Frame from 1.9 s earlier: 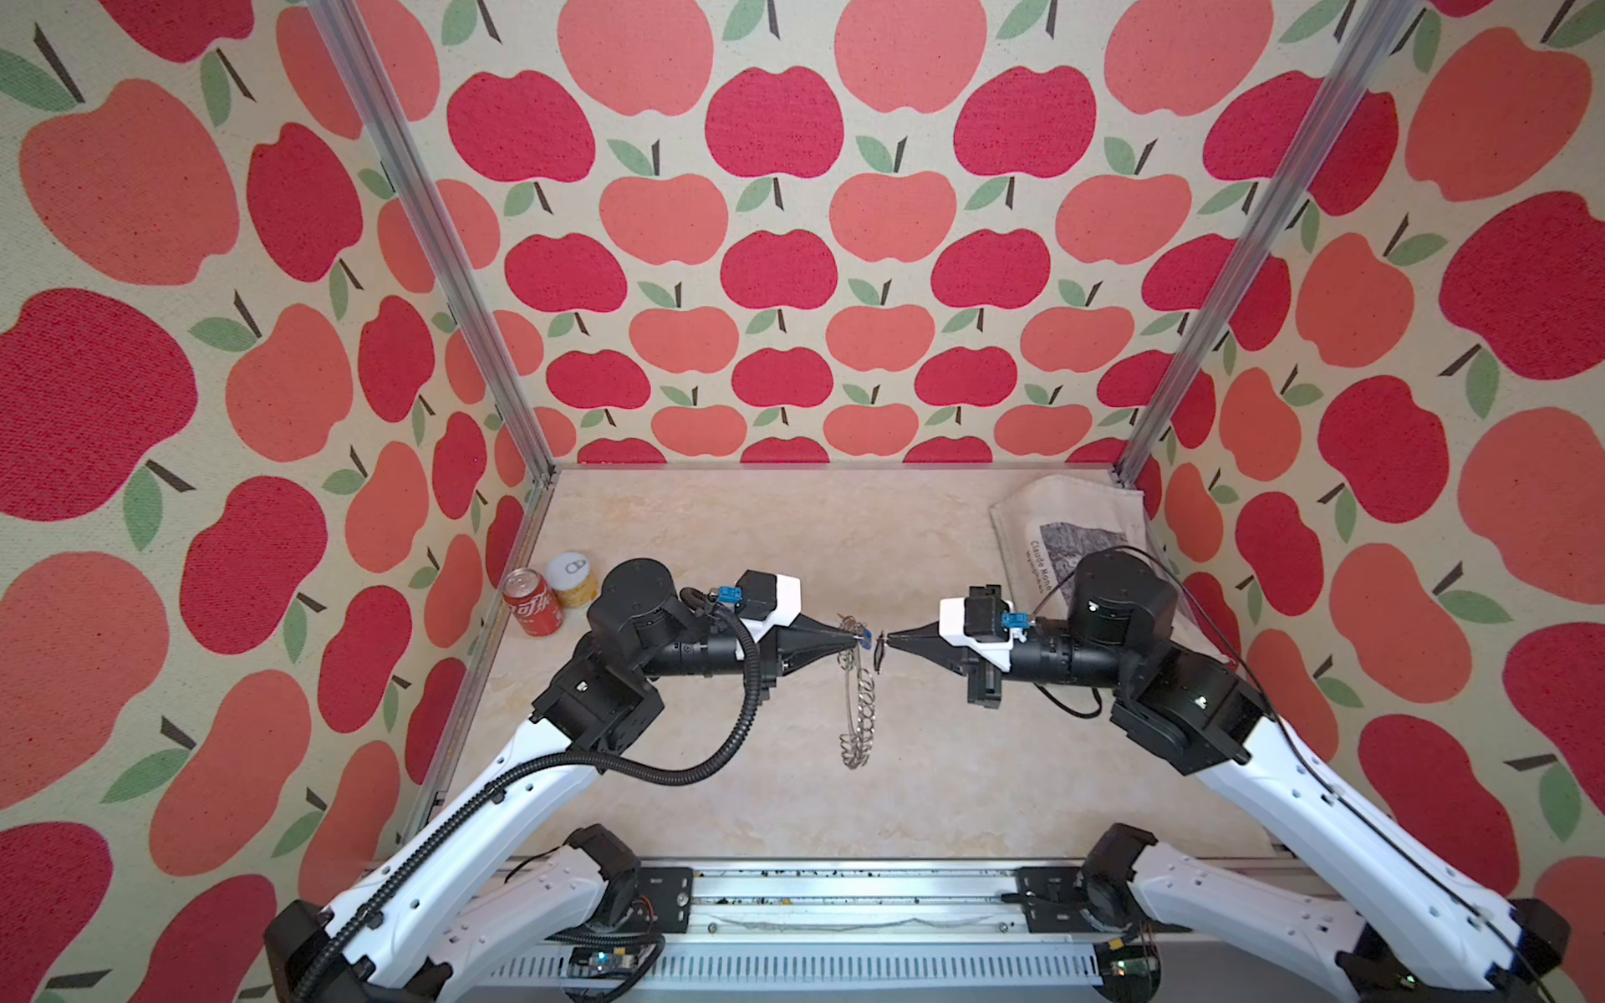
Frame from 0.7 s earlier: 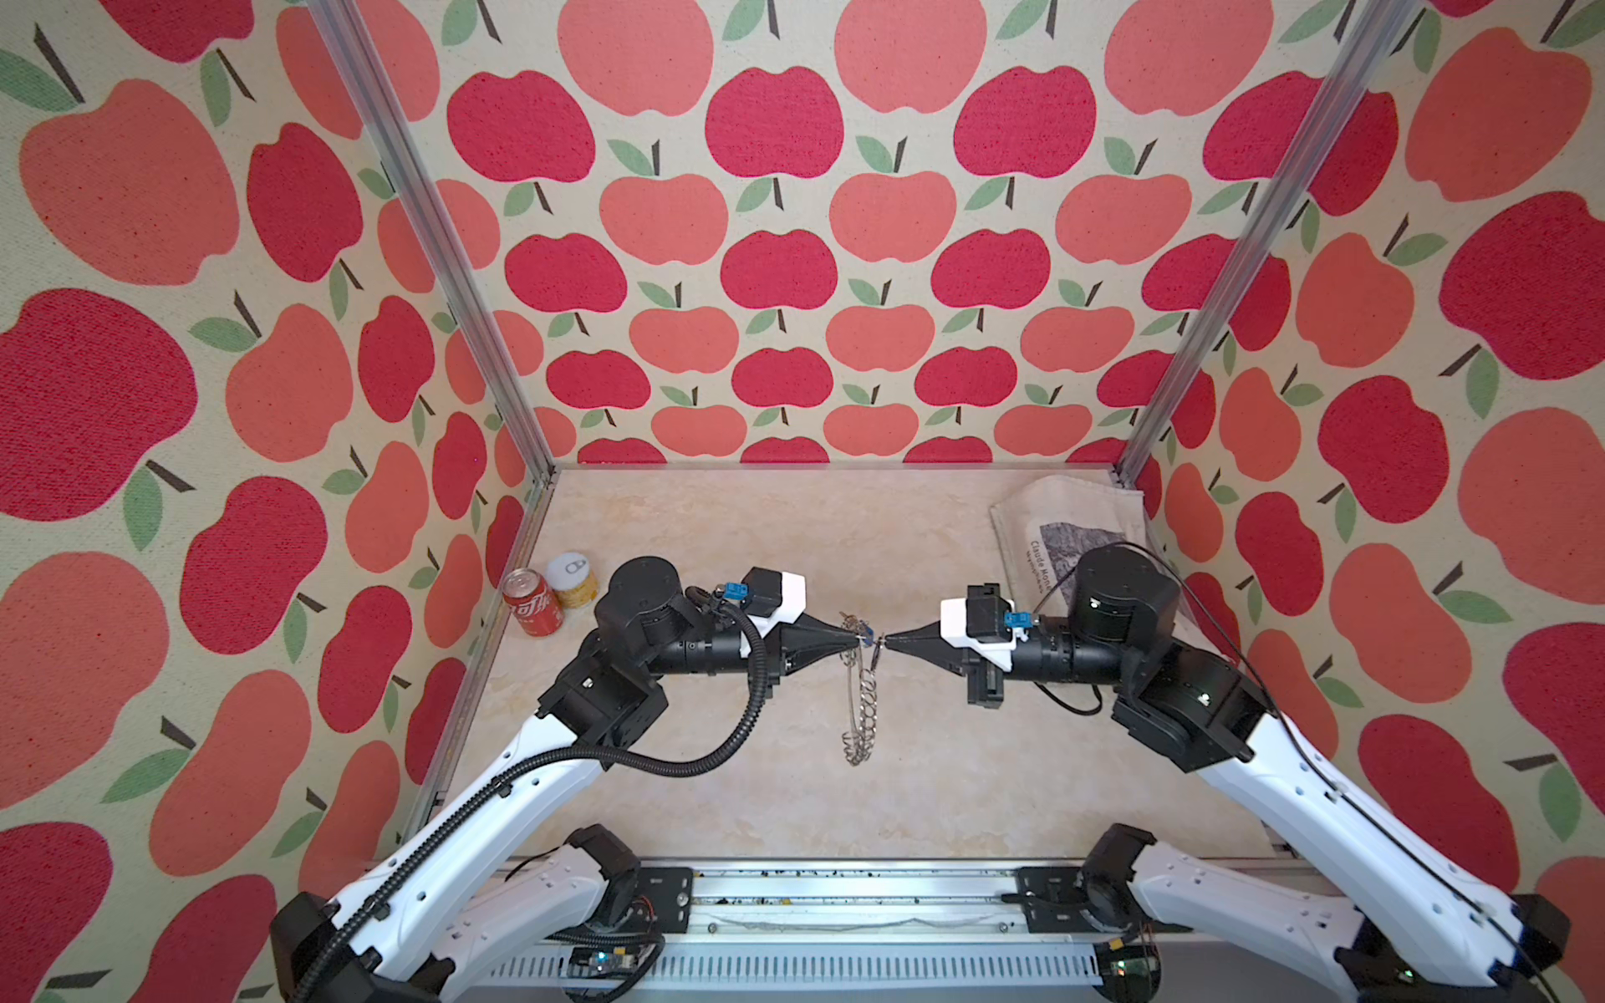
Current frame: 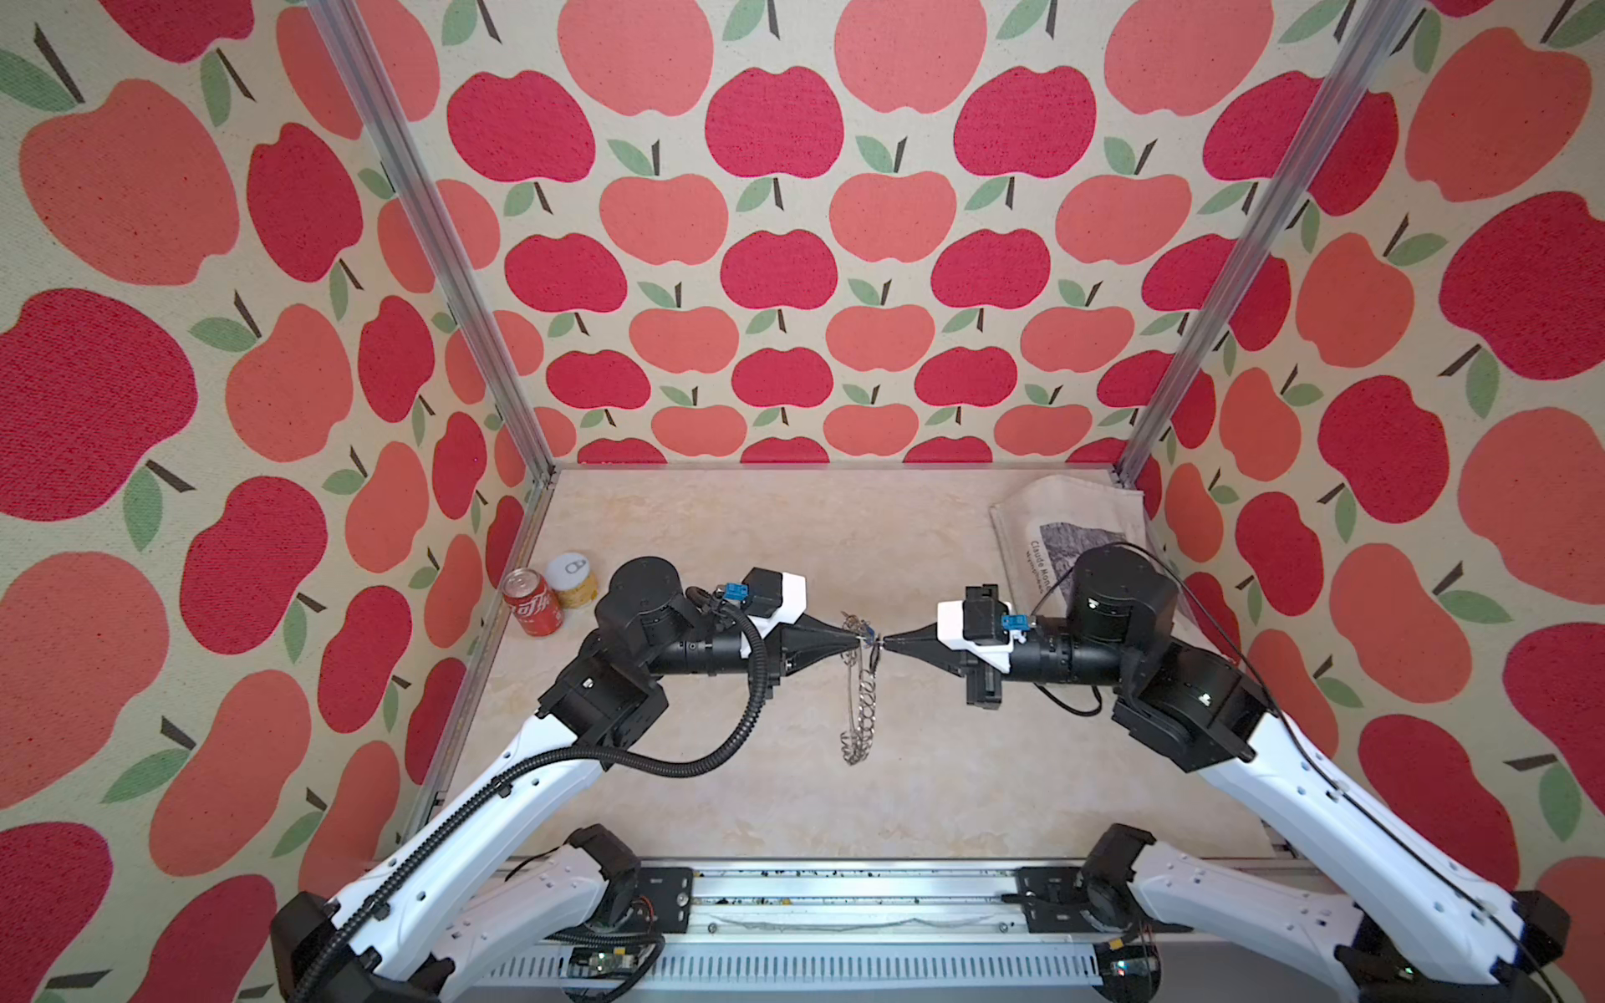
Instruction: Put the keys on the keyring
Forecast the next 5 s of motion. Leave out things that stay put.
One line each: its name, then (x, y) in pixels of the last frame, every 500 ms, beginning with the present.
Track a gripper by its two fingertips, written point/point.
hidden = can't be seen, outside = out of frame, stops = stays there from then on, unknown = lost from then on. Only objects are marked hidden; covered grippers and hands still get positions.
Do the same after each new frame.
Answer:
small blue-headed key: (875, 649) (873, 649) (865, 644) (856, 621) (857, 624) stops

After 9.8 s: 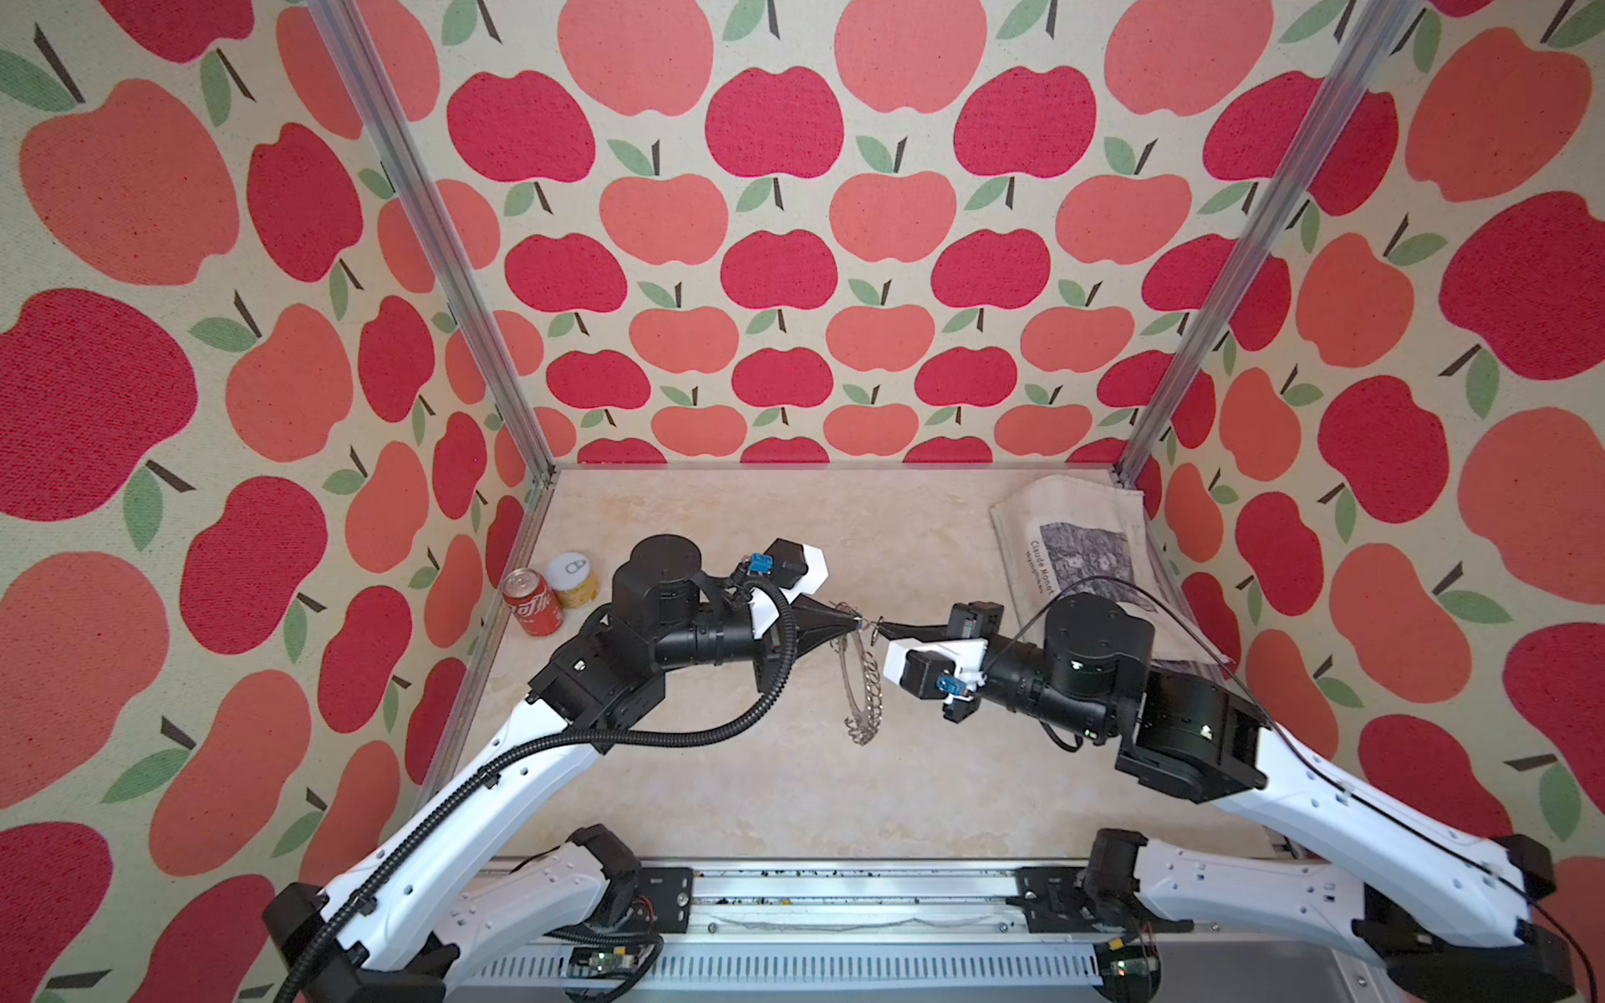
small blue-headed key: (868, 629) (866, 628) (864, 627) (861, 623) (859, 615) (858, 605) (858, 599) (858, 597) (860, 603) stops
right gripper: (878, 624)/(878, 632) (874, 624)/(874, 632) (869, 626)/(869, 635) (866, 627)/(866, 637) (863, 626)/(863, 635) (861, 623)/(858, 638) (871, 608)/(863, 630) (888, 579)/(881, 599) (887, 579)/(882, 597) (879, 586)/(874, 599) (868, 591)/(867, 599)

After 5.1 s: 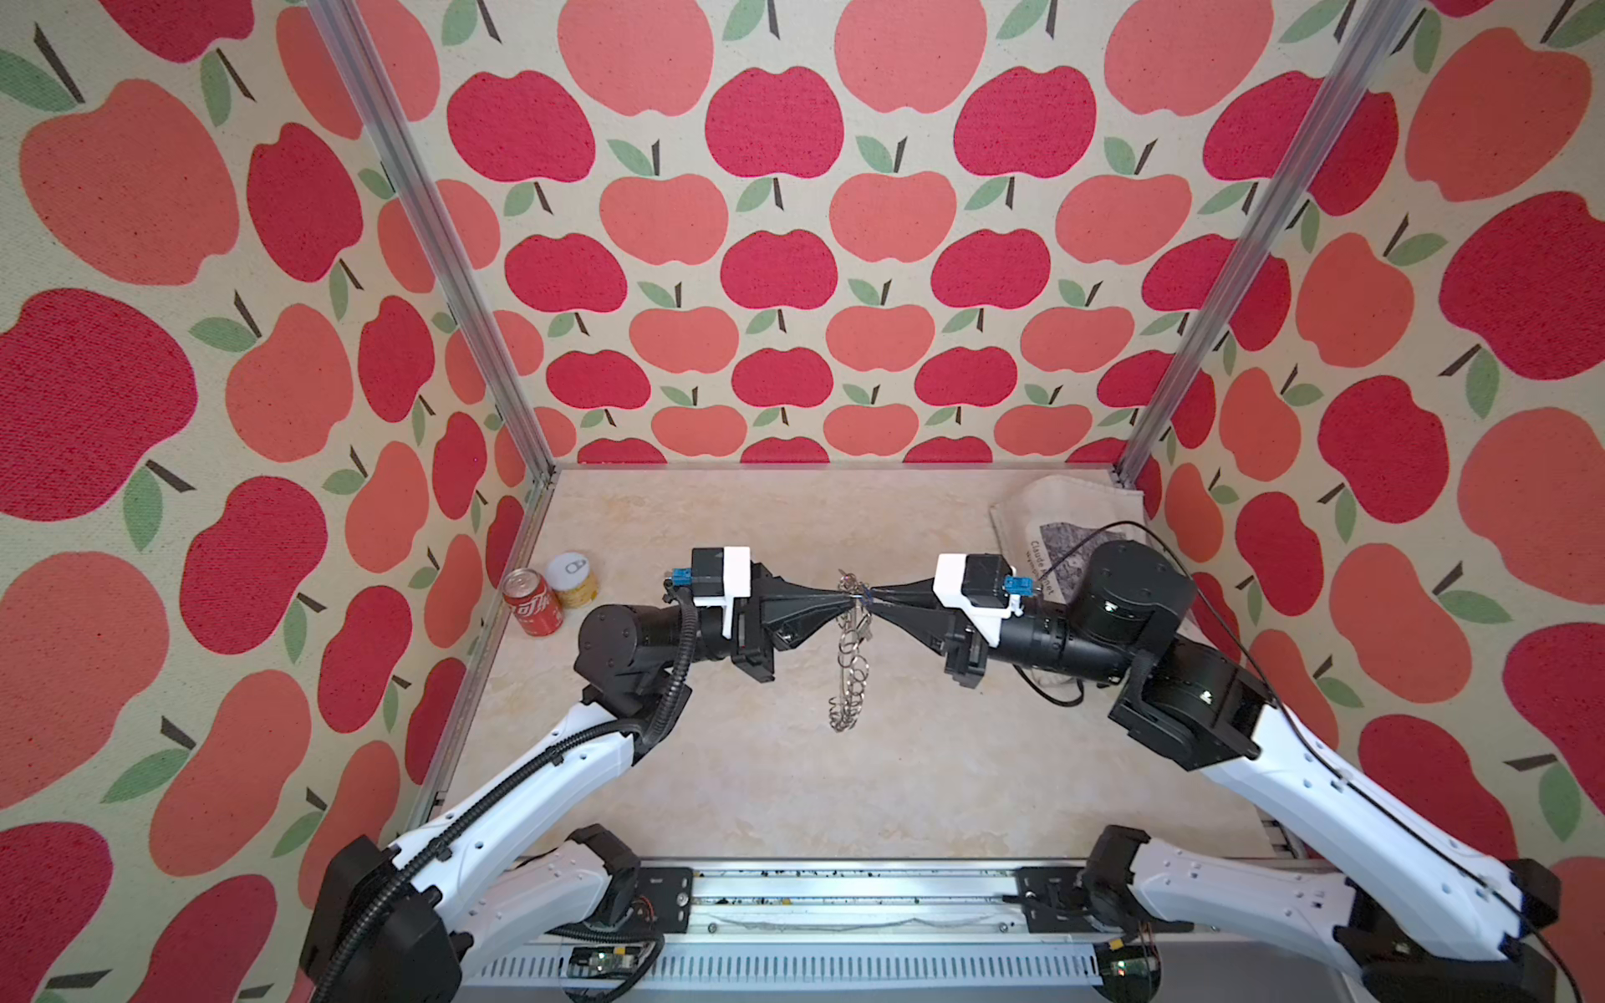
small blue-headed key: (863, 609) (864, 614) (873, 620) (884, 630) (888, 636) (888, 637) (888, 637) (890, 635) (882, 630) (877, 619) (875, 608)

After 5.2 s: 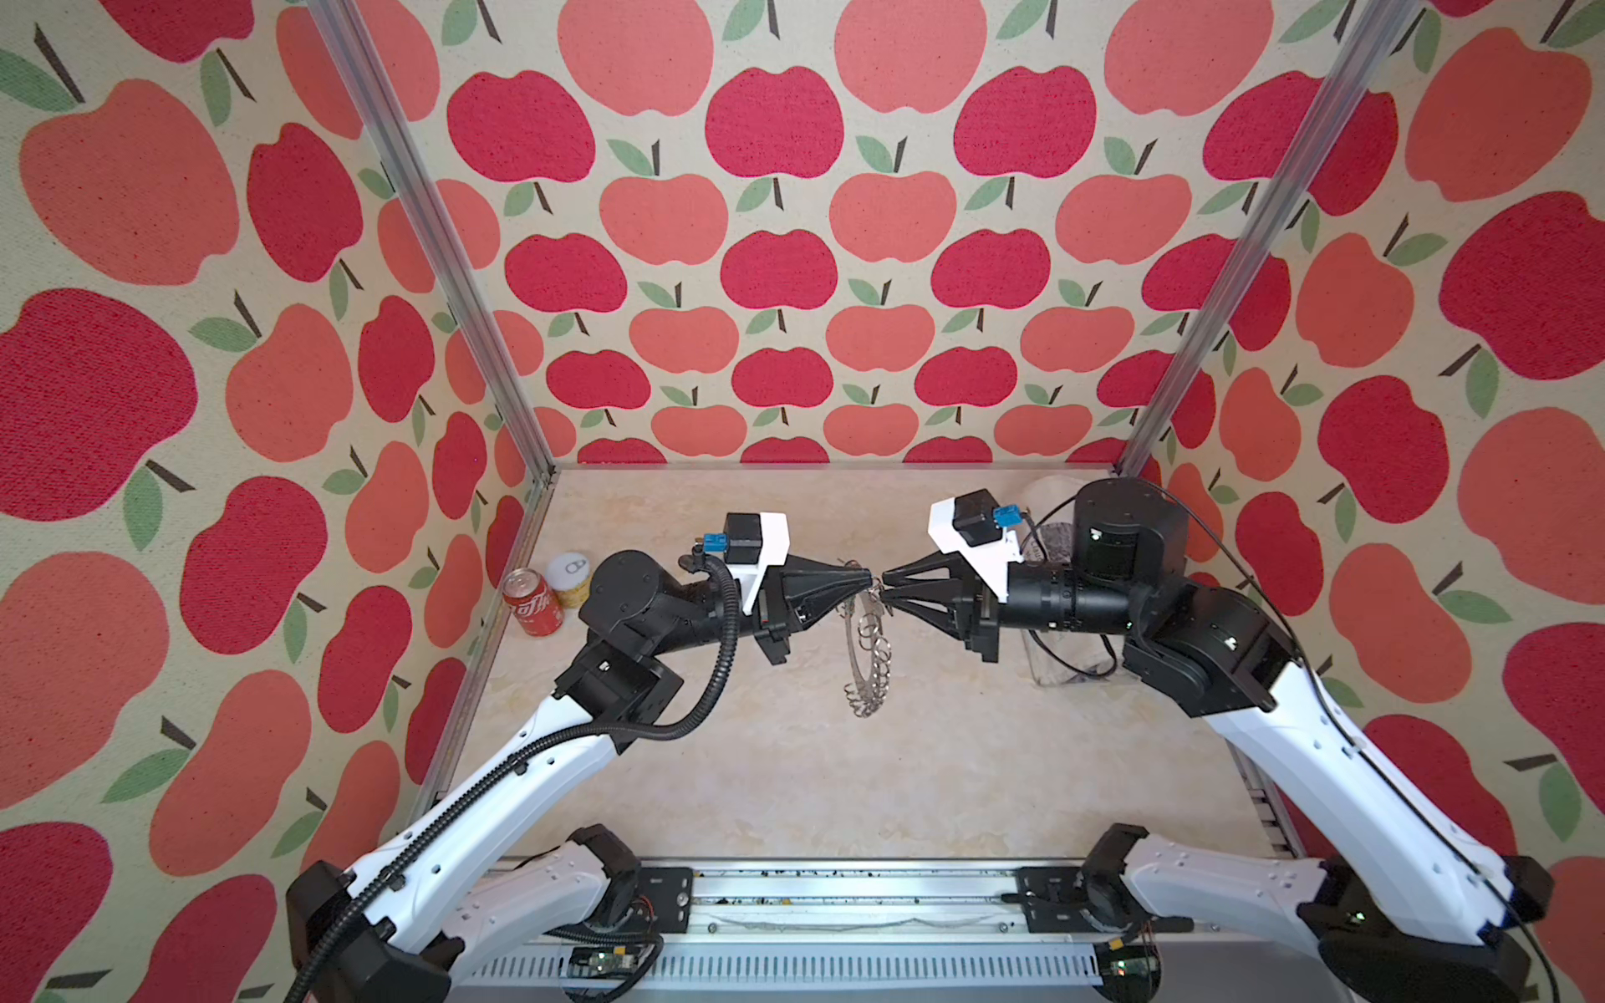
large metal keyring with small rings: (865, 639) (858, 642) (853, 637) (833, 624) (863, 629) (868, 632) (857, 632) (868, 644) (875, 652) stops
left gripper: (873, 574)/(873, 582) (873, 574)/(873, 582) (868, 574)/(868, 580) (868, 567)/(868, 574) (863, 564)/(863, 569) (865, 567)/(865, 572) (863, 567)/(863, 572) (855, 542)/(865, 592) (873, 587)/(880, 624) (880, 592)/(883, 614) (882, 596)/(883, 606)

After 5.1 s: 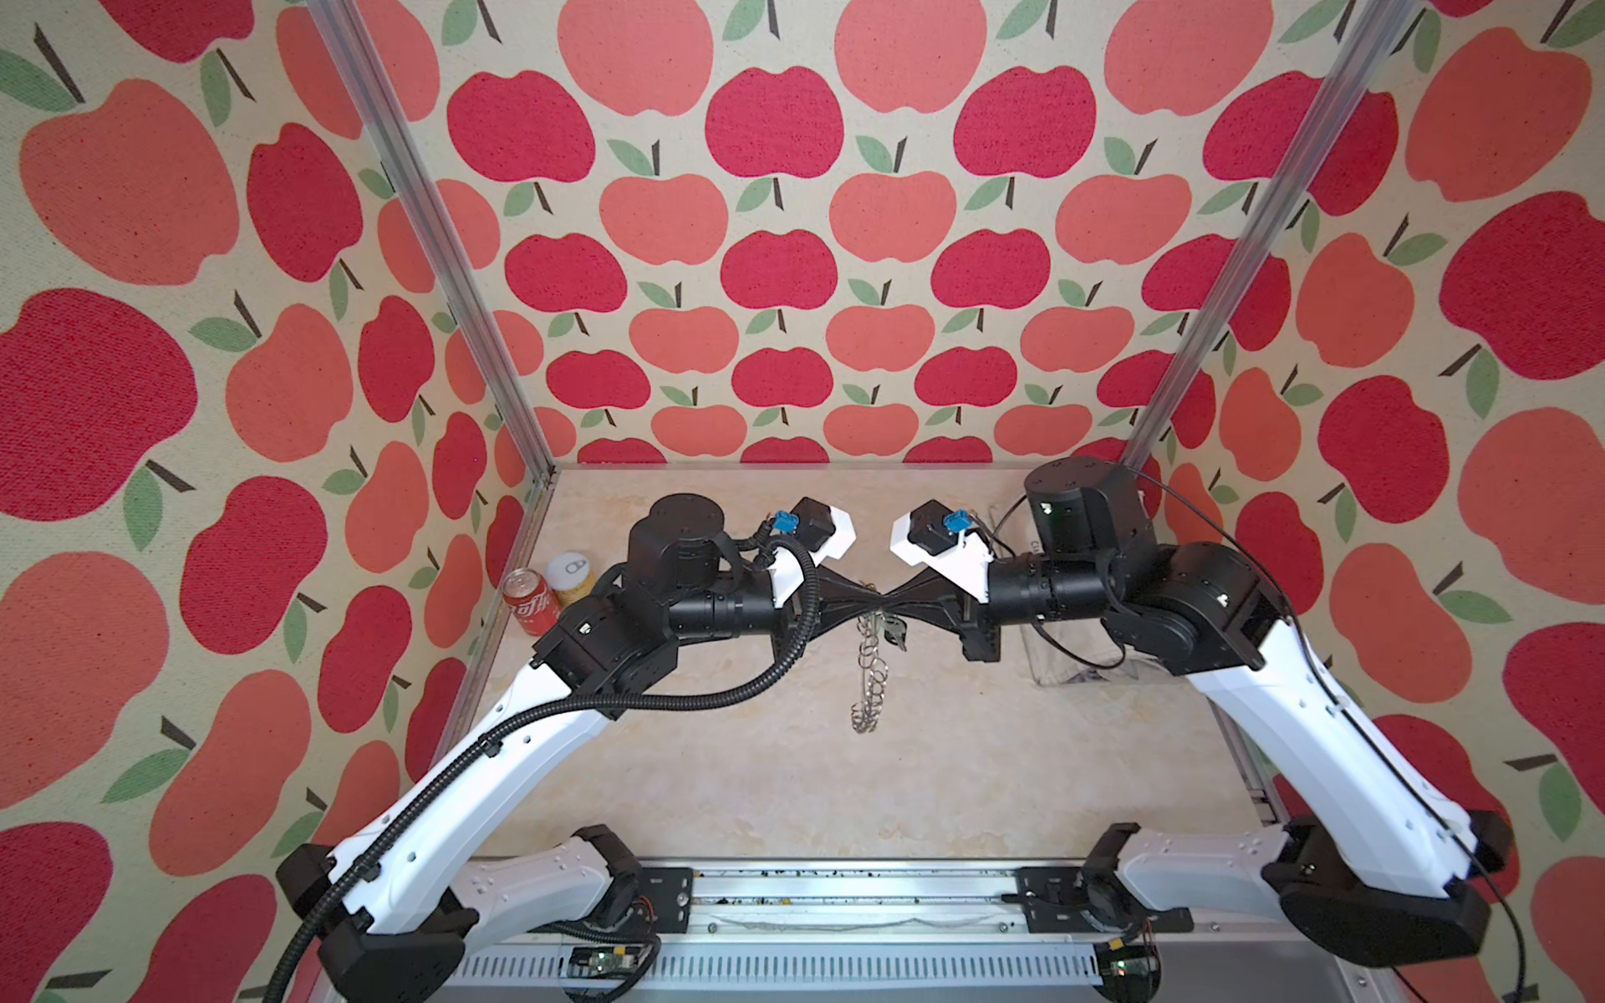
large metal keyring with small rings: (870, 659) (878, 662) (880, 642) (870, 644) (845, 636) (841, 623) (867, 631) stops
small blue-headed key: (893, 629) (888, 639) (888, 617) (880, 607) (870, 605) (862, 594) (871, 592) stops
left gripper: (883, 597)/(883, 604) (878, 604)/(878, 612) (875, 582)/(875, 589) (875, 574)/(875, 582) stops
right gripper: (880, 597)/(880, 604) (885, 582)/(883, 612) (888, 582)/(885, 612) (883, 592)/(883, 604) (870, 592)/(870, 602) (867, 580)/(867, 599) (878, 563)/(876, 585) (880, 562)/(878, 582) (874, 570)/(874, 586) stops

